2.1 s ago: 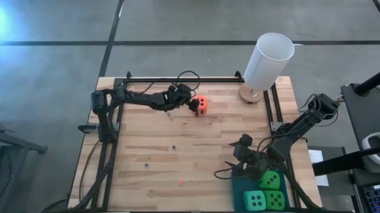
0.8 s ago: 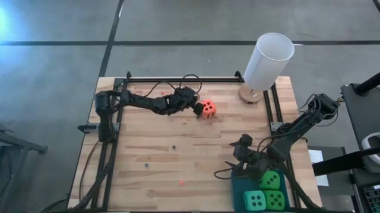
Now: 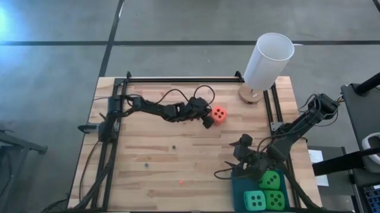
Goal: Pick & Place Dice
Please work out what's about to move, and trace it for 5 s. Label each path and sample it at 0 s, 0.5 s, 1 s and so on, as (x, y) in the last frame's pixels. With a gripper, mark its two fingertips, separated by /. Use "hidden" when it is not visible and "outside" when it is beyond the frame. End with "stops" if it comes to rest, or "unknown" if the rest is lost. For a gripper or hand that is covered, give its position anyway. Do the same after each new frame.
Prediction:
robot's left gripper: (211, 110)/(211, 111) (214, 121)/(214, 122) (207, 124)/(207, 125) (200, 128)/(200, 128) (192, 132)/(192, 133) (190, 133)/(191, 134) (187, 127)/(188, 128) (182, 126)/(182, 126) stops
robot's right gripper: (225, 161)/(230, 145) (225, 161)/(230, 145) (225, 159)/(229, 143) (223, 149)/(228, 134) (222, 140)/(224, 126) (224, 132)/(223, 117) stops

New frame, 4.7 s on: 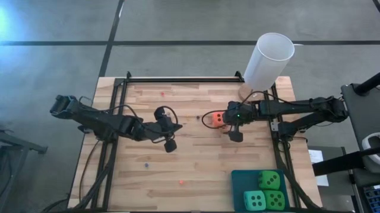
robot's right gripper: (223, 133)/(223, 118) (223, 133)/(223, 118) (222, 129)/(221, 115) (223, 125)/(222, 111) stops

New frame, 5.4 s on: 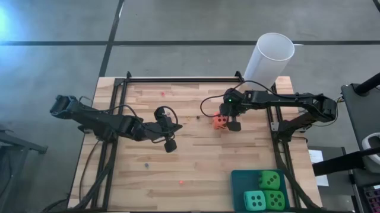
large orange die: (221, 121) (221, 121) (220, 121) (220, 121) (220, 121) (220, 121) (220, 121) (220, 121) (221, 121) (226, 123) (236, 130)
robot's right gripper: (223, 125)/(221, 112) (223, 126)/(221, 112) (223, 126)/(222, 112) (223, 125)/(222, 111) (223, 123)/(222, 110) (223, 125)/(222, 112) (223, 125)/(222, 112) (223, 126)/(221, 112) (223, 125)/(222, 114) (225, 125)/(224, 113) (237, 132)/(237, 119)

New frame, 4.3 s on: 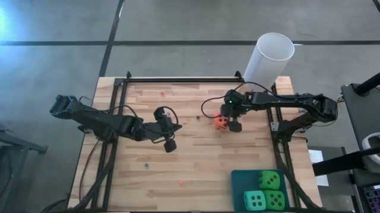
large orange die: (221, 121) (232, 128) (242, 134) (248, 152) (255, 170) (255, 178) (254, 179) stops
robot's right gripper: (224, 125)/(223, 114) (232, 128)/(231, 116) (246, 142)/(245, 128) (258, 163)/(257, 149) (263, 180)/(263, 165) (260, 186)/(259, 170) (258, 187)/(257, 171) (259, 188)/(258, 171) (259, 189)/(258, 170) (256, 190)/(255, 171) (256, 190)/(255, 172)

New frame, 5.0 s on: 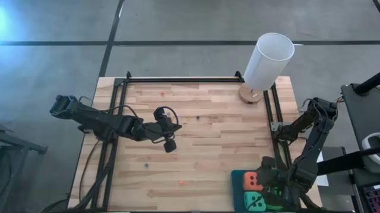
robot's left gripper: (182, 126)/(182, 127) (181, 126)/(182, 127) (182, 126)/(182, 127) (182, 126)/(182, 127) (182, 126)/(182, 127) (180, 128)/(180, 129) (176, 146)/(176, 146) (175, 150)/(175, 150) (175, 150)/(175, 153) (171, 146)/(172, 149) (170, 147)/(171, 150)
robot's right gripper: (256, 190)/(255, 172) (242, 177)/(244, 158) (232, 164)/(238, 147) stops

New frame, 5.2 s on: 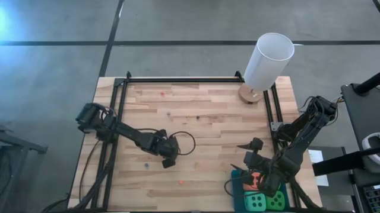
robot's left gripper: (171, 147)/(172, 150) (171, 147)/(172, 150) (172, 148)/(173, 151) (181, 147)/(182, 150) (178, 145)/(178, 148) (185, 147)/(185, 149) (192, 146)/(192, 149) (203, 145)/(203, 148) (208, 143)/(208, 146) (202, 137)/(203, 140) (194, 135)/(195, 139)

